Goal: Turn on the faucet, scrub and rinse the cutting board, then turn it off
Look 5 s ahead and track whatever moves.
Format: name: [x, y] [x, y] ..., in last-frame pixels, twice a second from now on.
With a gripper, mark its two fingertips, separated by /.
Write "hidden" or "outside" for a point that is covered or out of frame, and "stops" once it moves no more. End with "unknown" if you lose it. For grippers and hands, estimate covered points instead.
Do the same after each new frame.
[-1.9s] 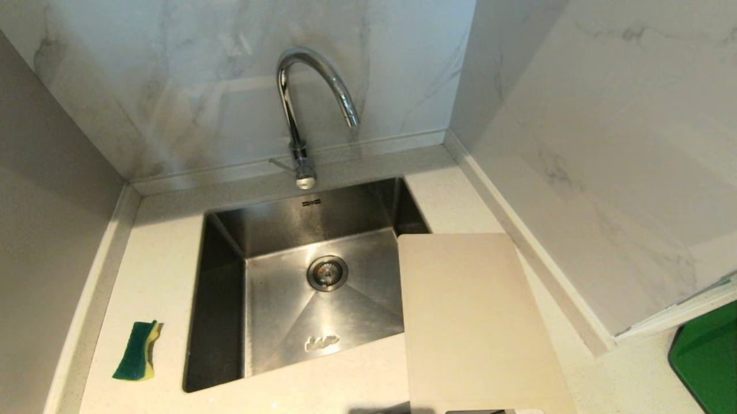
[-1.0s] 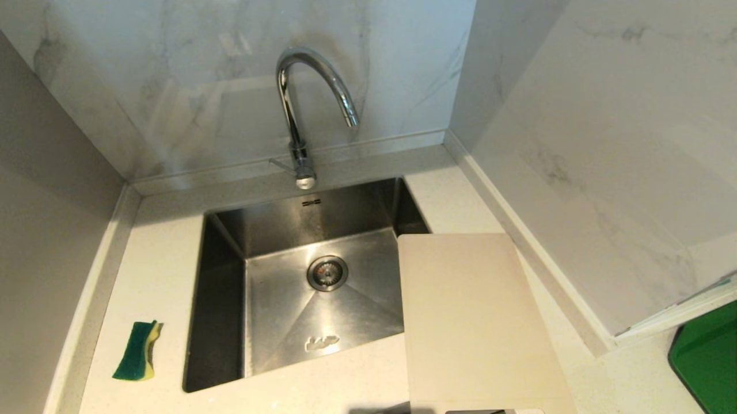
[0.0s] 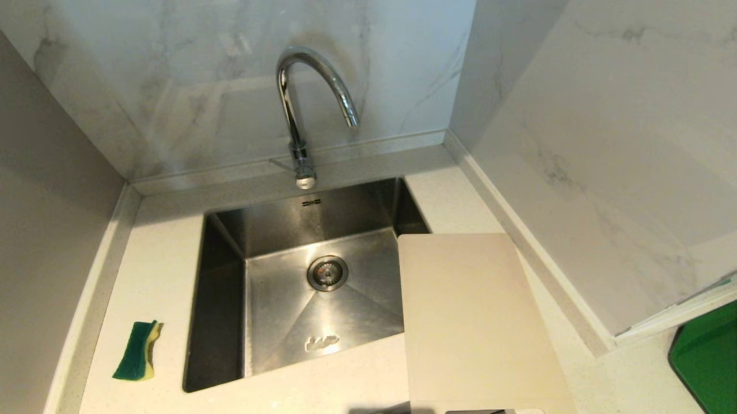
robot's left gripper: outside outside outside outside outside outside [79, 3]/[81, 2] [152, 57]/[154, 57] [223, 106]/[224, 106] [241, 133]/[247, 132] [225, 132]/[261, 126]

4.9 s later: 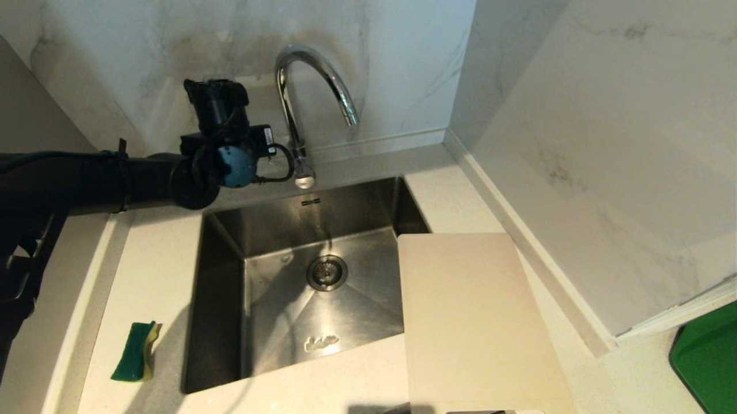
robot's left gripper: [227, 135]/[260, 131] [237, 144]/[278, 124] [248, 176]/[286, 148] [250, 183]/[286, 150] [253, 176]/[282, 137] [255, 174]/[284, 136] [260, 181]/[289, 147] [261, 192]/[289, 160] [262, 196]/[290, 164] [259, 199]/[287, 168] [251, 199]/[279, 167]

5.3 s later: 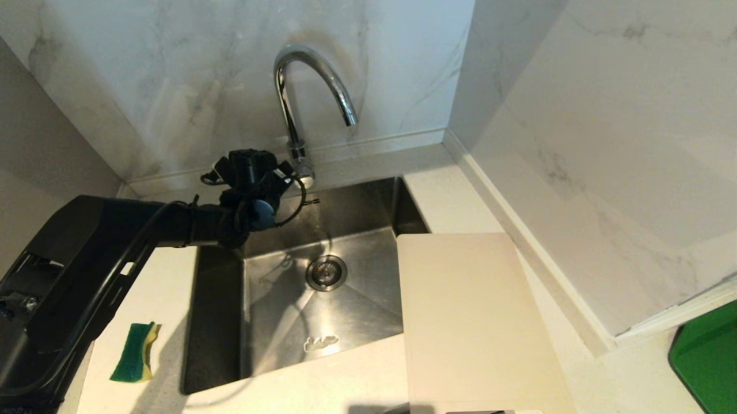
robot's left gripper: [249, 197]/[277, 165] [248, 198]/[276, 166] [245, 204]/[274, 171] [249, 205]/[278, 172] [255, 209]/[283, 175] [258, 209]/[286, 176] [264, 195]/[293, 159] [258, 173]/[291, 134] [212, 174]/[263, 143] [127, 189]/[191, 172] [126, 249]/[135, 246]

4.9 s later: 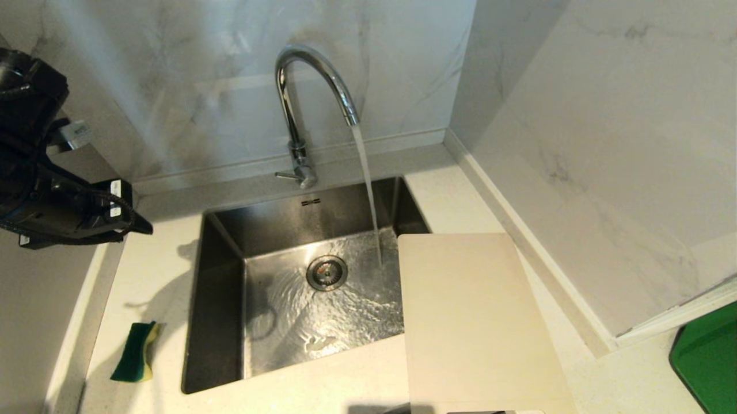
green and yellow sponge: [138, 352] [138, 352] [138, 352] [138, 352] [138, 352] [138, 352] [138, 352] [138, 352] [134, 348] [126, 314] [108, 259]
robot's left gripper: [122, 239]/[144, 234] [120, 292]/[121, 292] [115, 319]/[137, 312] [99, 339]/[148, 322] [101, 348]/[157, 328] [104, 356]/[162, 334] [105, 362]/[163, 339] [123, 356]/[151, 345] [139, 349]/[141, 348] [131, 327]/[133, 326] [116, 250]/[117, 249]

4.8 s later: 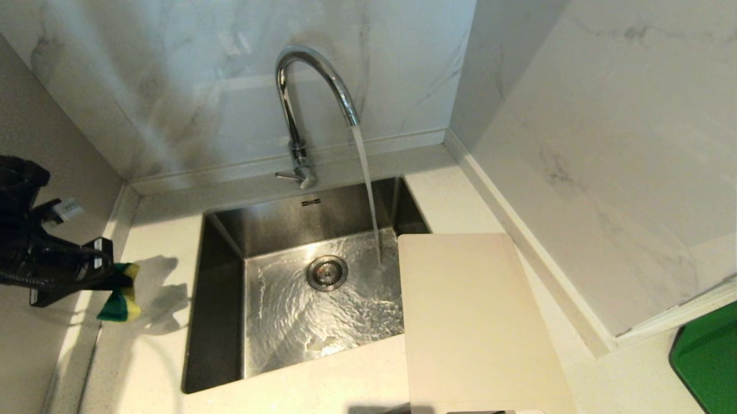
green and yellow sponge: [121, 293] [86, 212] [10, 178] hidden hidden hidden hidden hidden hidden hidden hidden
robot's left gripper: [125, 286]/[127, 285] [93, 207]/[95, 206] [17, 174]/[19, 173] outside outside outside outside outside outside outside outside

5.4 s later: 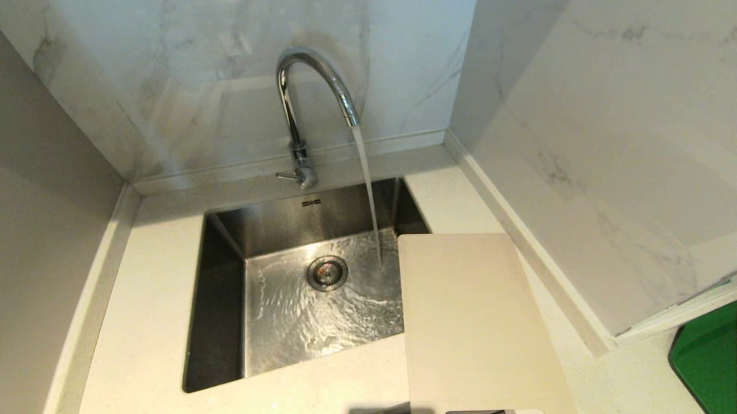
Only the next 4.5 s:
robot's right gripper: outside outside outside outside outside outside outside [650, 282]/[651, 282] [564, 324]/[565, 323] [523, 397]/[545, 370]

